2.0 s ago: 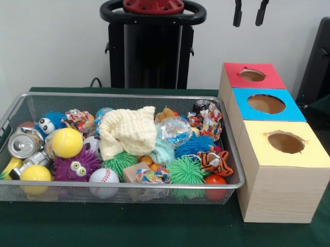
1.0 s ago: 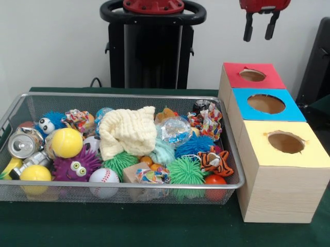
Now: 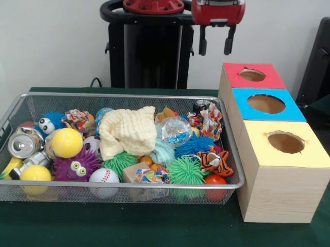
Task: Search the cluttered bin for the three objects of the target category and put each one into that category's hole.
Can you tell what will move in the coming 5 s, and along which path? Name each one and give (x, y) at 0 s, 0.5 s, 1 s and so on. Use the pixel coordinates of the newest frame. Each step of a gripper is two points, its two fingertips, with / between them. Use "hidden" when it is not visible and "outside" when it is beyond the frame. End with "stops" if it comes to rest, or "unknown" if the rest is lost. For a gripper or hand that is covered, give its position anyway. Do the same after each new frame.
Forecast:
gripper: (221, 53)/(203, 54) (210, 57)/(193, 57) (202, 63)/(186, 64) (198, 71)/(183, 72) (198, 75)/(184, 77) (207, 84)/(193, 86) (214, 90)/(200, 93) (214, 97)/(200, 99) (215, 100)/(201, 102) (213, 104)/(198, 106) (206, 105)/(190, 107)

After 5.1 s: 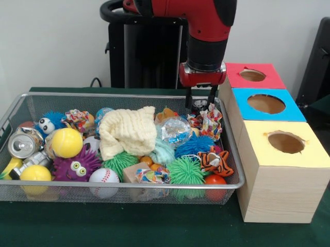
gripper: (203, 106)/(188, 107) (191, 111)/(175, 111) (183, 114)/(168, 115) (183, 114)/(167, 114) (184, 109)/(167, 108) (187, 103)/(169, 102) (200, 107)/(183, 108) (210, 110)/(192, 111) (211, 111)/(195, 113) (209, 116)/(193, 117) (202, 123)/(187, 125)

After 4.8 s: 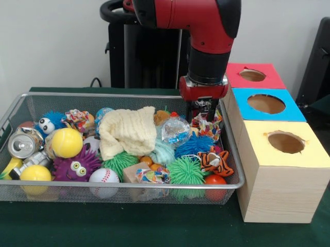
gripper: (205, 120)/(189, 122) (200, 123)/(185, 125) (196, 122)/(181, 124) (195, 122)/(180, 123) (197, 122)/(182, 123) (199, 121)/(183, 123) (201, 121)/(185, 122) (201, 120)/(186, 121) (194, 121)/(194, 121) stops

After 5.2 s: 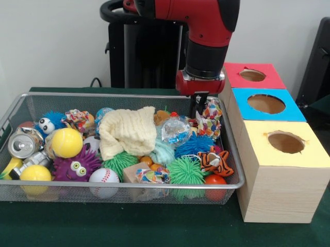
crumpled multicolored paper: (206, 120) (204, 115) (204, 115) (204, 114) (204, 114) (204, 114) (204, 114) (203, 111) (204, 108) (207, 107) (211, 108)
gripper: (193, 118)/(193, 118) (195, 107)/(195, 107) (196, 99)/(196, 99) (196, 99)/(196, 99) (196, 99)/(196, 99) (196, 99)/(196, 99) (197, 98)/(197, 98) (198, 94)/(198, 94) (199, 86)/(199, 86) (201, 84)/(201, 84) (205, 85)/(205, 85)

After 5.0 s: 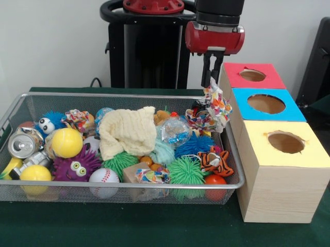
crumpled multicolored paper: (212, 109) (214, 106) (217, 103) (219, 101) (221, 100) (225, 99) (234, 99) (246, 100) (250, 102) (250, 103) (254, 102)
gripper: (207, 86)/(207, 86) (211, 83)/(211, 83) (214, 78)/(214, 78) (216, 75)/(216, 75) (219, 75)/(219, 75) (223, 75)/(223, 75) (234, 73)/(234, 73) (245, 75)/(245, 75) (246, 78)/(246, 78) (246, 78)/(246, 78) (250, 78)/(250, 78)

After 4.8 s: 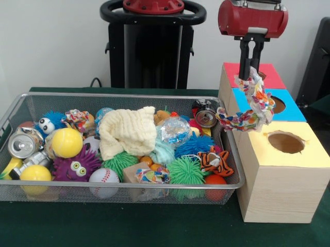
crumpled multicolored paper: (250, 102) (258, 102) (278, 101) (282, 102) (284, 104) (285, 104) (281, 103) (279, 101) (284, 97) (293, 94) (297, 97)
gripper: (246, 78)/(246, 78) (253, 78)/(253, 78) (273, 77)/(273, 77) (280, 78)/(280, 78) (282, 80)/(282, 80) (284, 79)/(284, 79) (279, 78)/(279, 78) (277, 77)/(277, 77) (282, 72)/(282, 72) (291, 70)/(291, 70) (296, 73)/(296, 73)

